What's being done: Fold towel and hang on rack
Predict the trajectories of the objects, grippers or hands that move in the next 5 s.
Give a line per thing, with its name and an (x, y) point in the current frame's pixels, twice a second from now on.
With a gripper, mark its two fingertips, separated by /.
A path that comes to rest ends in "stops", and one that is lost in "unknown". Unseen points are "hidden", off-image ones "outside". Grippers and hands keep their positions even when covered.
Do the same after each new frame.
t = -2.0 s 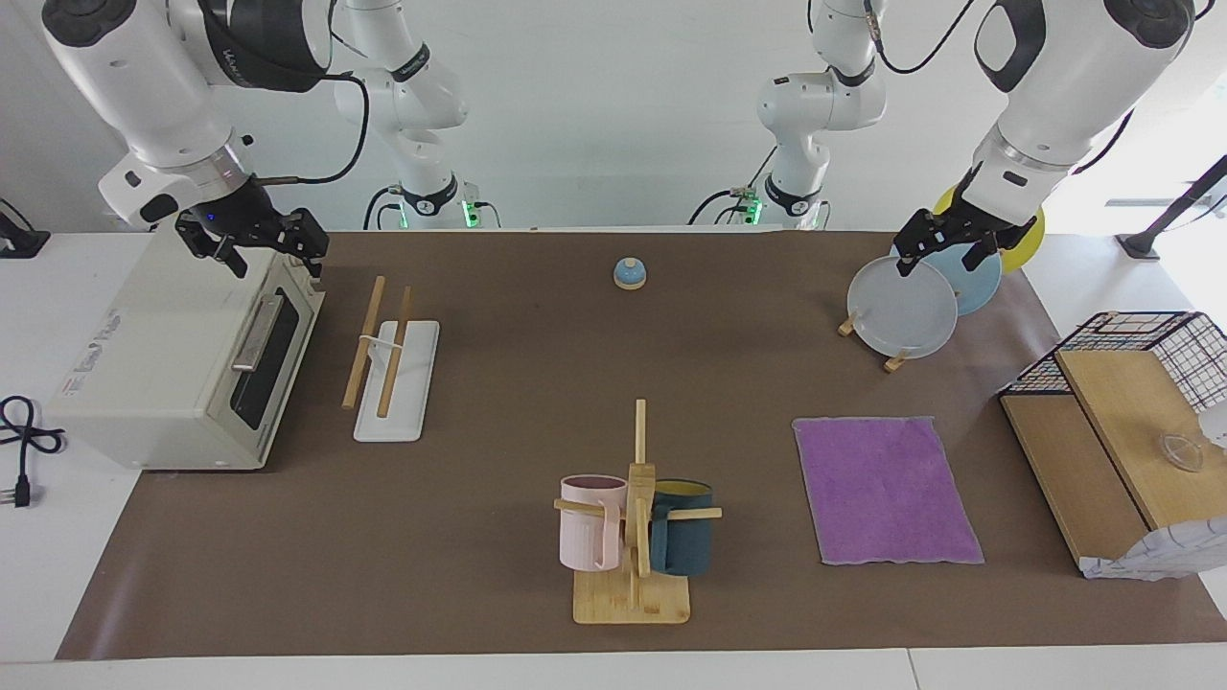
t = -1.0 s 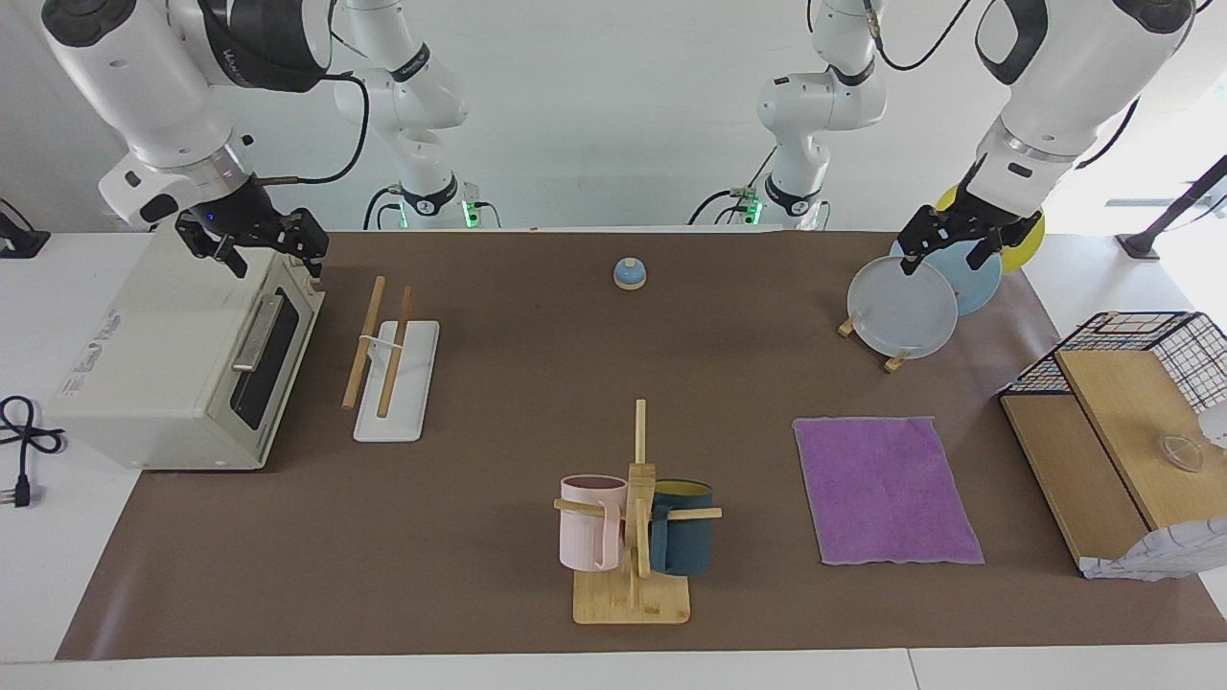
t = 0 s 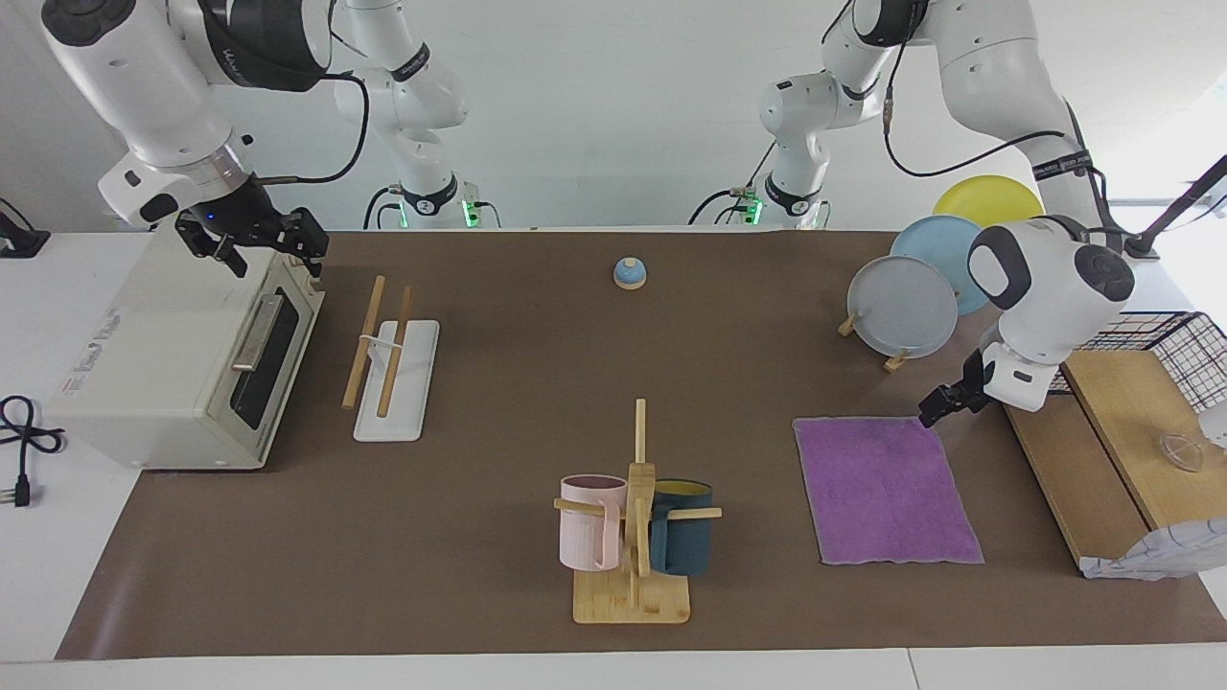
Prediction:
purple and grey towel: (886, 489) (886, 489) (886, 489) (886, 489) (886, 489) (874, 491) (848, 489) (839, 482) stops
robot's left gripper: (929, 424)/(972, 410) (922, 438)/(955, 425) (925, 435)/(945, 427) (932, 432)/(933, 432) (935, 435)/(936, 434) (920, 430)/(921, 430) (813, 417)/(814, 418) (805, 404)/(841, 410) (856, 414)/(904, 415) (838, 441)/(878, 441) (835, 443)/(870, 444)

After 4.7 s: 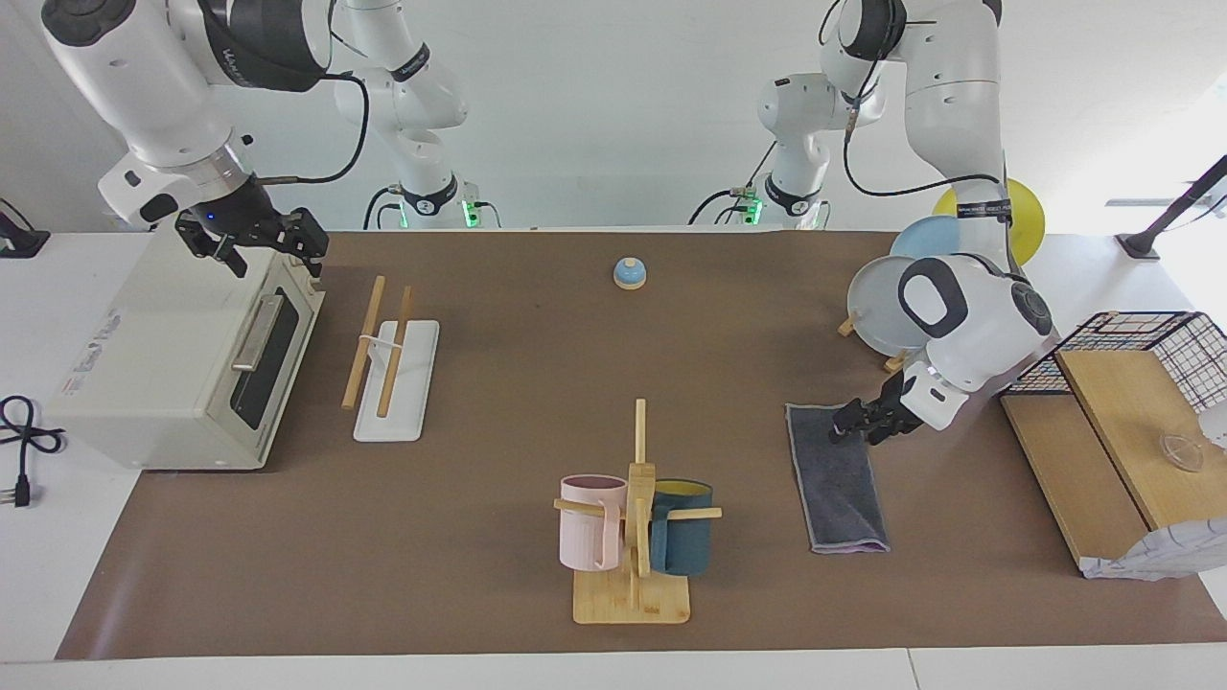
purple and grey towel: (836, 479) (836, 479) (836, 479) (836, 479) (840, 475) (825, 453) (763, 392) (718, 360) (655, 331) (649, 325) (645, 321)
robot's left gripper: (835, 442)/(874, 442) (836, 443)/(868, 444) (836, 446)/(861, 447) (843, 449)/(847, 449) (853, 453)/(856, 453) (833, 429)/(835, 426) (783, 382)/(782, 377) (743, 354)/(740, 350) (680, 318)/(676, 314) (670, 309)/(667, 304) (654, 303)/(652, 299)
robot's right gripper: (245, 272)/(314, 272) (245, 272)/(314, 272) (245, 272)/(314, 272) (245, 272)/(314, 272) (249, 273)/(319, 272) (288, 275)/(352, 271) (409, 262)/(455, 269) (552, 251)/(570, 275) (613, 270)/(618, 299) (619, 301)/(620, 330) (639, 313)/(639, 342)

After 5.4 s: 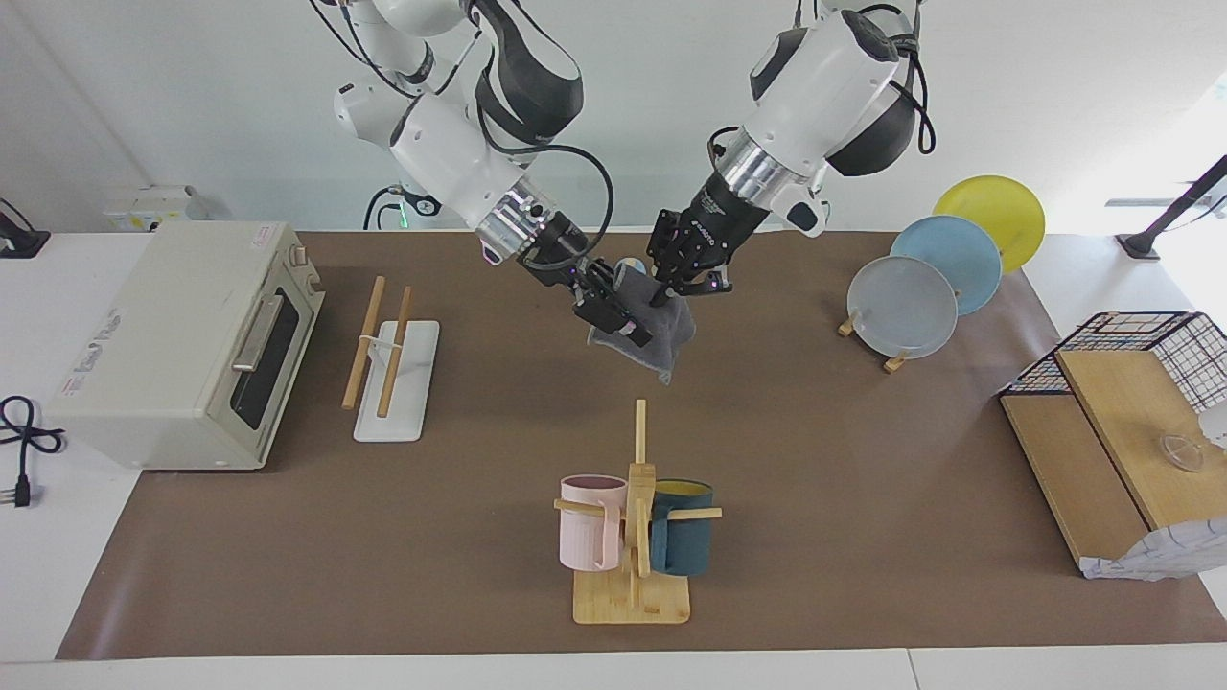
purple and grey towel: (648, 324) (650, 324) (617, 343) (542, 366) (464, 371) (433, 373) (415, 372) (403, 370) (390, 368) (382, 368) (378, 369)
robot's left gripper: (655, 305)/(652, 301) (656, 304)/(654, 300) (666, 316)/(647, 287) (710, 335)/(682, 286) (801, 356)/(782, 312) (889, 358)/(893, 327) (909, 330)/(954, 315) (913, 303)/(971, 297) (896, 289)/(956, 285) stops
robot's right gripper: (648, 328)/(647, 342) (648, 335)/(648, 336) (634, 332)/(634, 332) (539, 339)/(540, 339) (459, 344)/(460, 343) (397, 349)/(399, 349) (379, 353)/(381, 352) (352, 358)/(353, 357) (335, 358)/(336, 357) (313, 358)/(352, 354) (298, 342)/(364, 334)

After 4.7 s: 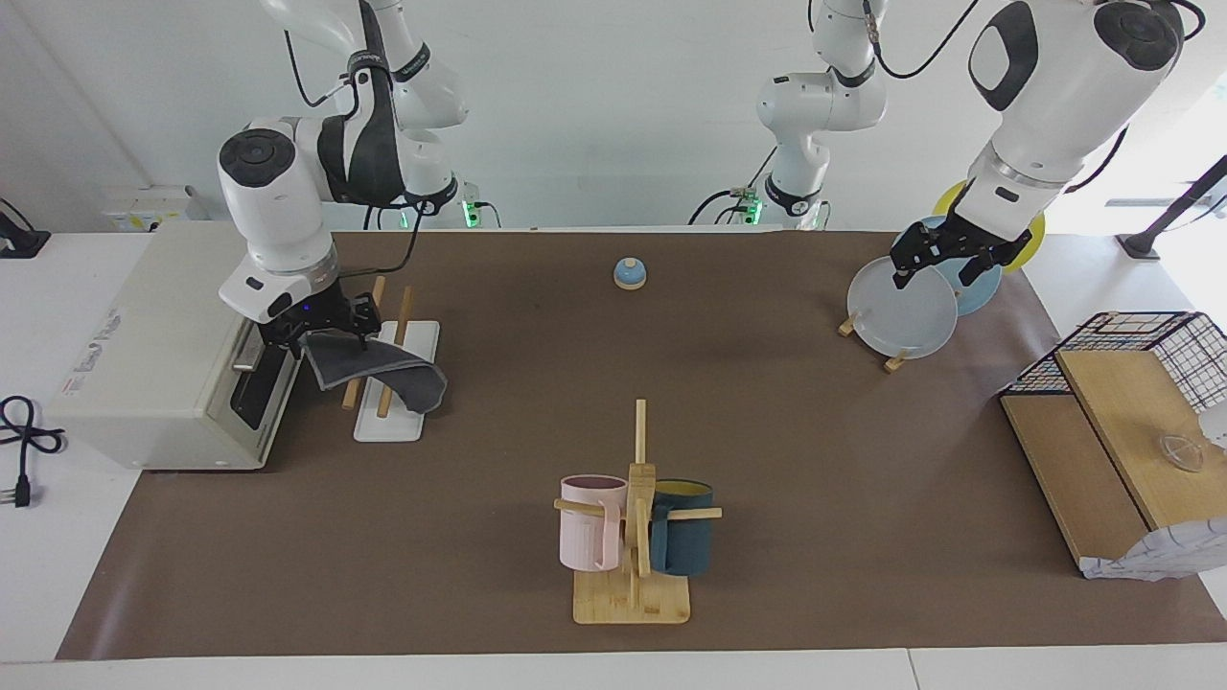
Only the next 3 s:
robot's right gripper: (301, 355)/(361, 347) (295, 324)/(364, 315) (272, 271)/(346, 264) (267, 263)/(340, 257) (265, 264)/(338, 260) (261, 264)/(334, 260) (253, 262)/(327, 258)

